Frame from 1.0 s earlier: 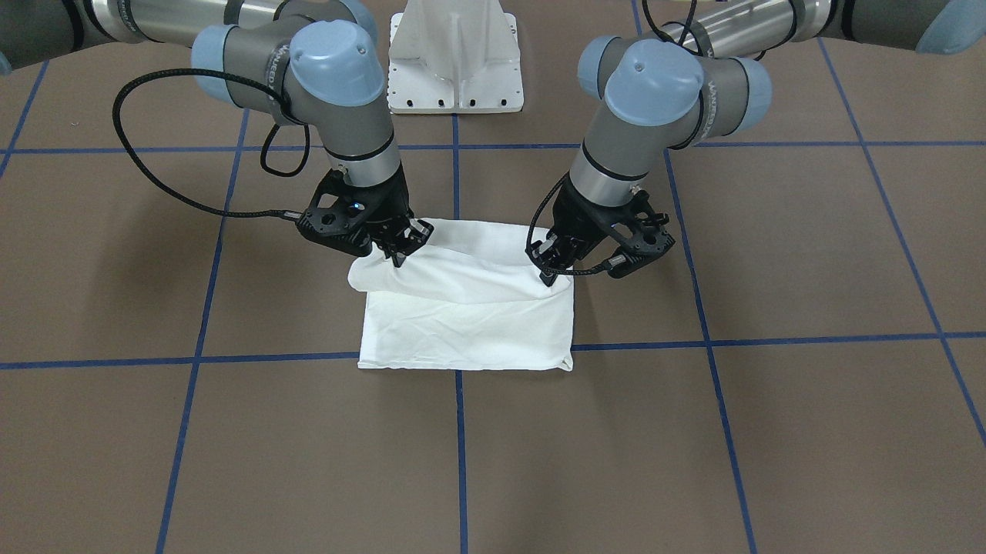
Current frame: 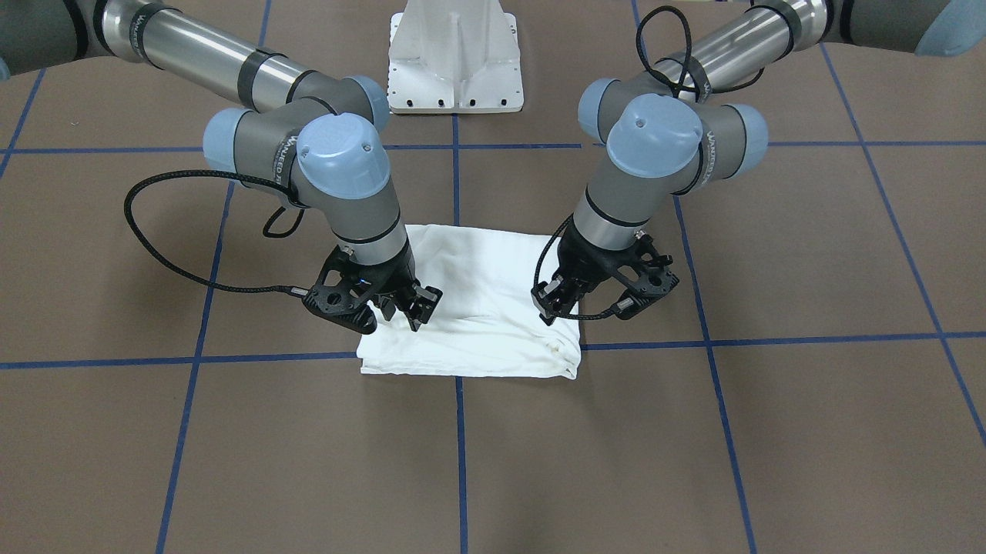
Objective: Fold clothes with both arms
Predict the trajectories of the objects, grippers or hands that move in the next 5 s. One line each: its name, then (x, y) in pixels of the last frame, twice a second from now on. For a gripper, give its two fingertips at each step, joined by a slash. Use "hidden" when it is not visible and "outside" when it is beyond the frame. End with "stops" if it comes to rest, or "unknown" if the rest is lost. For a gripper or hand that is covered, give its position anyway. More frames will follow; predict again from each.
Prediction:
robot's left gripper: (558, 314)/(547, 320) (588, 313)/(548, 338) (629, 307)/(581, 329) (650, 302)/(600, 321) (651, 302)/(601, 321) (656, 302)/(606, 320) (752, 260)/(694, 265) (966, 243)/(891, 241) outside outside outside
robot's right gripper: (414, 325)/(396, 318) (429, 330)/(376, 310) (460, 301)/(403, 293) (462, 315)/(405, 316) (423, 359)/(365, 362) (397, 383)/(336, 387) (285, 416)/(211, 419) (54, 400)/outside outside outside outside

